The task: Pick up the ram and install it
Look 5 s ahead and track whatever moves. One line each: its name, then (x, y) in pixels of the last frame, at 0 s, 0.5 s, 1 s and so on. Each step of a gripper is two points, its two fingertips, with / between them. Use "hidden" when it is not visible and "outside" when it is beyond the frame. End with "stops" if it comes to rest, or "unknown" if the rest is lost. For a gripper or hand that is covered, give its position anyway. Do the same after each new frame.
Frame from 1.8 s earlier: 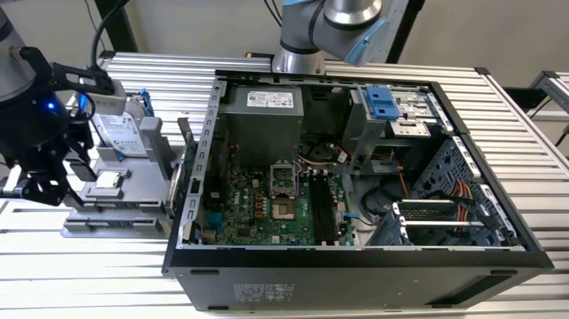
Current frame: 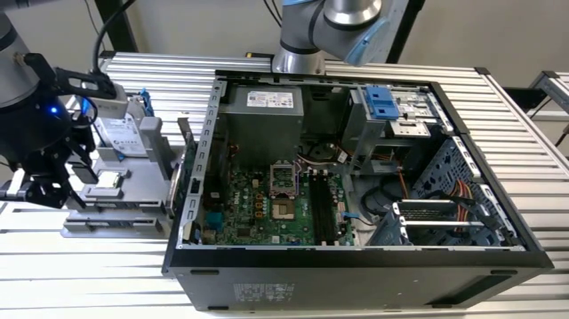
gripper: (93, 165)/(66, 218) (94, 165)/(66, 218) (94, 166)/(67, 219) (95, 168)/(68, 220) (95, 169)/(69, 221) (96, 170)/(70, 222) (97, 171)/(71, 223) (98, 172)/(72, 225) (99, 174)/(73, 226) stops

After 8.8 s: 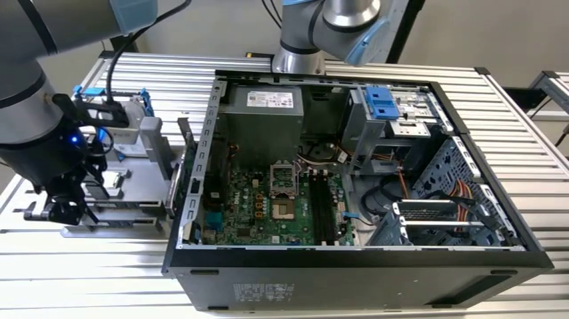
gripper: (104, 182)/(80, 233) (105, 183)/(81, 234) (105, 184)/(82, 235) (106, 185)/(82, 236) (106, 186)/(83, 236) (106, 186)/(83, 236) (107, 187)/(83, 237) (108, 188)/(85, 238) (109, 189)/(87, 239) (111, 189)/(90, 238) (113, 189)/(92, 238)

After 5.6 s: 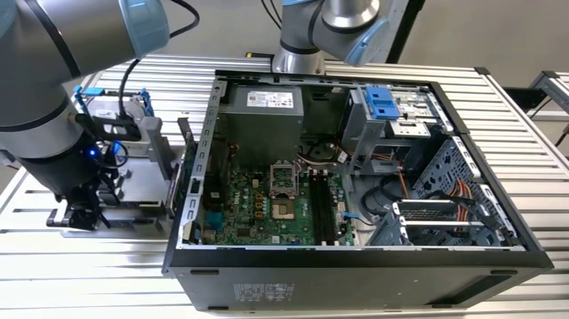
gripper: (115, 190)/(94, 238) (116, 191)/(95, 239) (117, 193)/(97, 240) (118, 194)/(98, 241) (118, 195)/(98, 242) (118, 196)/(98, 243) (118, 196)/(99, 244) (118, 196)/(99, 244) (118, 197)/(99, 244) (118, 197)/(98, 244) (112, 223)/(112, 223)

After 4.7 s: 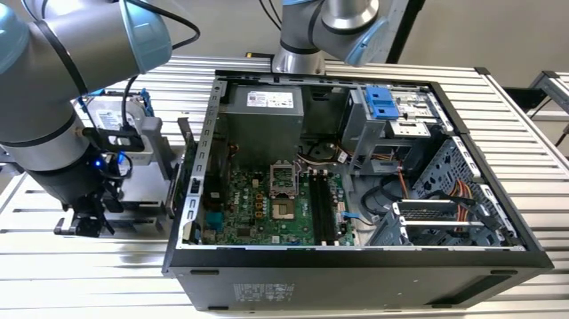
gripper: (118, 197)/(98, 244) (112, 223)/(112, 223) (111, 223)/(111, 223) (111, 223)/(111, 223) (111, 223)/(111, 223) (110, 222)/(110, 222) (109, 221)/(109, 221) stops

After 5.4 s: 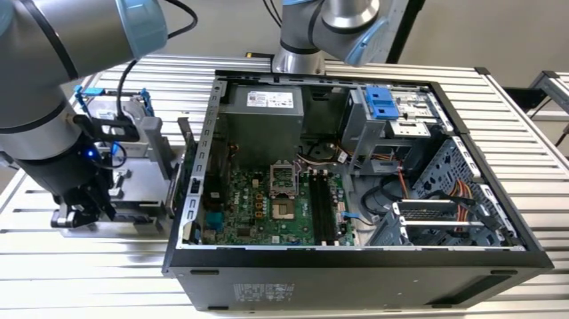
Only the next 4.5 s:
RAM stick: (106, 218) (105, 218) (105, 217) (104, 216) (103, 215) (102, 213) (101, 212) stops

